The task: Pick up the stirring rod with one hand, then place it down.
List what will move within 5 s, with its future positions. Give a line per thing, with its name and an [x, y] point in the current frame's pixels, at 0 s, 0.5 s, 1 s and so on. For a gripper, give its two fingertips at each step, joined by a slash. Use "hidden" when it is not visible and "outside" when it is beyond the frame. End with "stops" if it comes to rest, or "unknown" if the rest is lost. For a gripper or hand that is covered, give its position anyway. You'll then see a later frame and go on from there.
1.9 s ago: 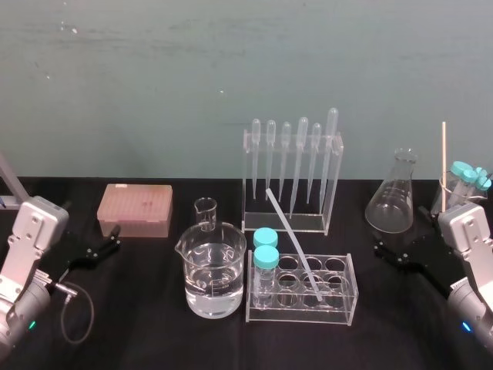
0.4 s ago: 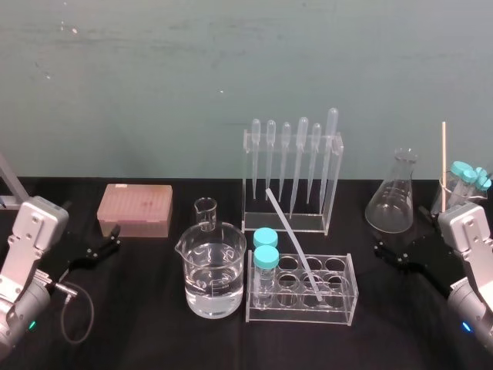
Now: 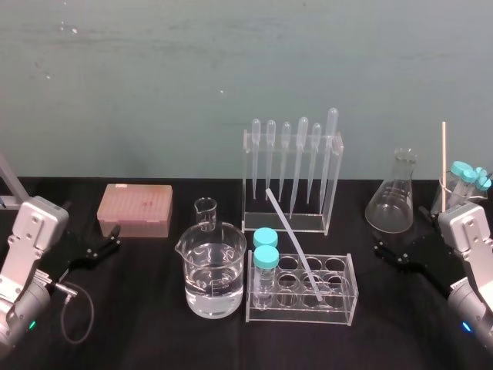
translucent white stirring rod: [297, 246] [297, 246] [297, 246] [297, 246] [297, 246] [297, 246] [297, 245] [297, 244] [315, 203] [328, 174] [336, 163]
robot's right gripper: [374, 231]/[416, 210] [331, 215]/[367, 199] [268, 218]/[299, 194] [249, 217]/[281, 194] [251, 218]/[283, 196] [253, 215]/[278, 198] [262, 210]/[272, 203] [271, 203]/[274, 201] [292, 164]/[295, 161] [328, 118]/[332, 116] [329, 115]/[333, 112]

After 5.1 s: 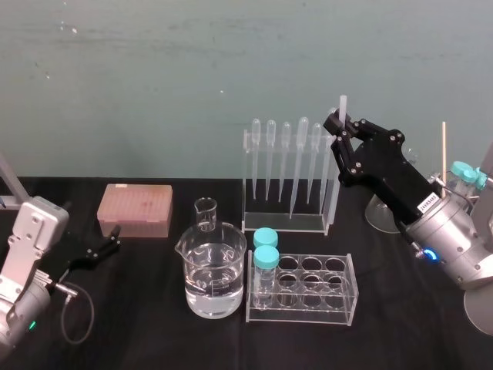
translucent white stirring rod: [337, 161] [337, 163] [338, 165] [337, 168] [335, 173] [332, 179] [328, 186] [321, 197] [315, 208] [311, 219] [308, 230]
robot's right gripper: [328, 116]/[332, 113] [327, 118]/[331, 115] [328, 121]/[332, 118] [328, 120]/[332, 118] [328, 121]/[332, 119] [325, 128]/[328, 125] [320, 144]/[323, 141] [313, 163]/[316, 161] [304, 168]/[307, 166] [295, 184]/[298, 182] [293, 193]/[295, 191]

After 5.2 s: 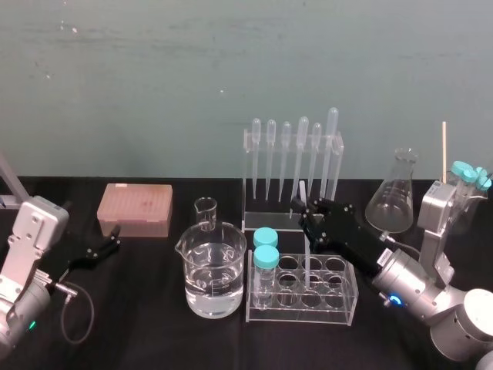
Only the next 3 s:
translucent white stirring rod: [307, 235] [304, 238] [300, 240] stops
robot's right gripper: [292, 199]/[295, 196] [292, 202]/[294, 199] [284, 204]/[297, 191] [281, 211]/[309, 188] [356, 212]/[396, 199] [368, 226]/[409, 214] [368, 224]/[409, 213]

